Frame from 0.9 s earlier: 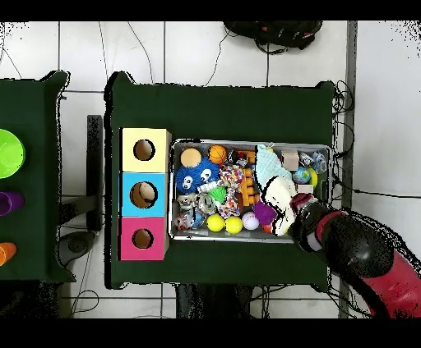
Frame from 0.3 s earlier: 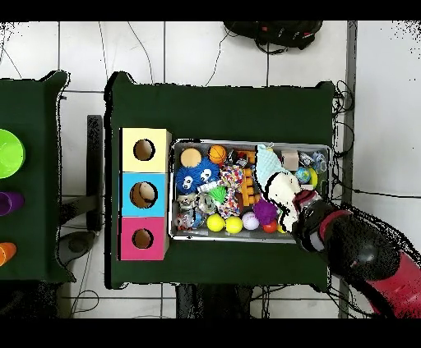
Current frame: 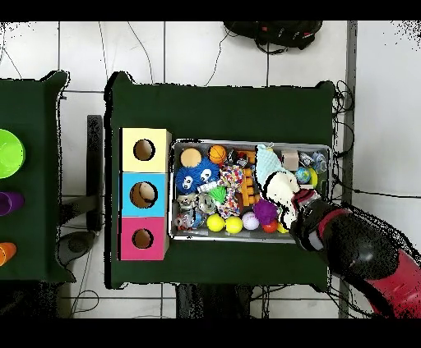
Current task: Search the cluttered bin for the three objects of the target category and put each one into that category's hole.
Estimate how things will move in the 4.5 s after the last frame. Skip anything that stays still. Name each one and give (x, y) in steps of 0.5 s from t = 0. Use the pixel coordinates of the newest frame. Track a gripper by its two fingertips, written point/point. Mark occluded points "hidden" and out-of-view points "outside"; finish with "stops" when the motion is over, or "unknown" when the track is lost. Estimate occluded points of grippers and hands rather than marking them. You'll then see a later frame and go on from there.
cream knitted cloth: (282, 195) (280, 195) (281, 195) (271, 190) (264, 188) stops
gripper: (298, 197)/(298, 197) (297, 196)/(297, 196) (297, 196)/(297, 196) (292, 194)/(292, 194) (288, 187)/(298, 198) (288, 186)/(298, 196) (252, 167)/(264, 175) (225, 159)/(237, 166) (223, 168)/(234, 175) (215, 184)/(226, 190)

